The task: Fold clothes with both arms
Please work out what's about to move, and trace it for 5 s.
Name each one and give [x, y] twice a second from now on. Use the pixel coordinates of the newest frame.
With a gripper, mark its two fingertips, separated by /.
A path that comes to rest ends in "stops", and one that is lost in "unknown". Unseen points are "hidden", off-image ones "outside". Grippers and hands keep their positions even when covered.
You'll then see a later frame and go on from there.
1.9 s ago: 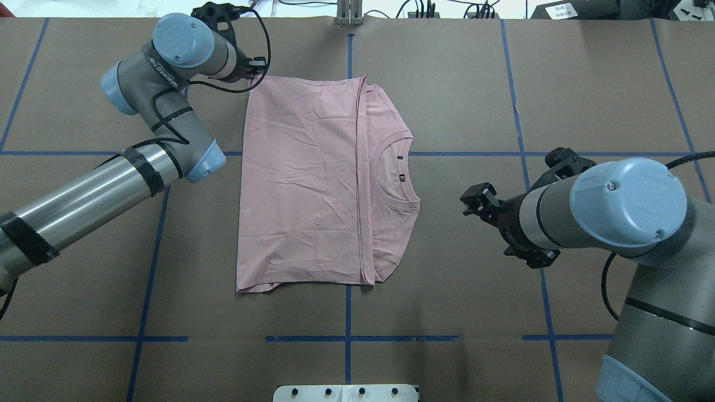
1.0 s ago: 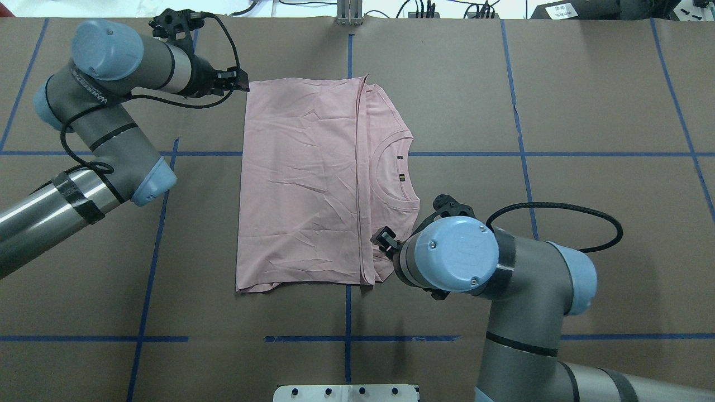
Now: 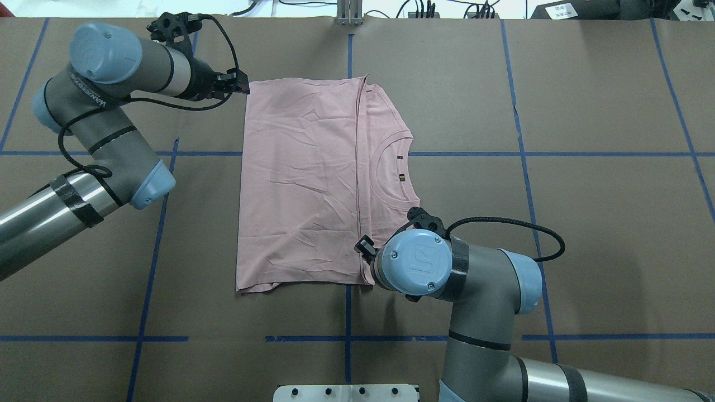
pink T-shirt: [322, 183] [322, 183] [322, 183] [323, 185] [323, 185] [324, 188] [325, 190] [325, 190] [325, 190] [334, 206] [340, 187]
robot's left gripper: [226, 95]/[249, 90] [226, 95]/[250, 90] [227, 95]/[250, 89] [228, 94]/[251, 88] [233, 149]/[258, 139] [238, 257]/[262, 242] [239, 287]/[263, 272] [241, 297]/[263, 284] [252, 293]/[254, 292] [255, 293]/[256, 292] [256, 207]/[257, 206]
robot's right gripper: [368, 261]/[395, 286] [364, 263]/[390, 287] [370, 269]/[386, 284] [375, 275]/[376, 276] [377, 273]/[378, 274] [380, 275]/[381, 276] [381, 276]/[382, 276] [381, 275]/[382, 276] [380, 275]/[381, 276] [388, 283]/[388, 284] [401, 227]/[402, 228]

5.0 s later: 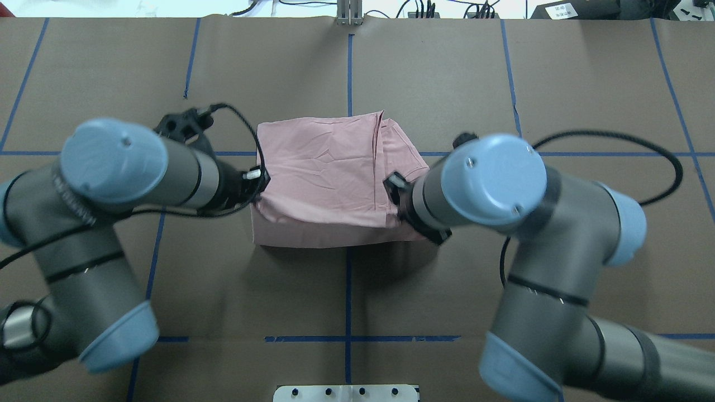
pink T-shirt: [341, 184] [338, 173] [337, 170] stops
robot's left gripper: [256, 198]/[258, 197] [259, 135]/[260, 134] [262, 126]/[263, 125] [245, 112]/[259, 108] [225, 96]/[255, 89] [132, 58]/[163, 60] outside/[24, 61] outside outside outside outside
robot's right gripper: [401, 218]/[402, 219] [381, 128]/[381, 129] [378, 113]/[379, 114] [379, 96]/[392, 109] [399, 62]/[429, 86] [517, 54]/[553, 71] [657, 60]/[700, 66] [707, 91]/outside outside outside outside

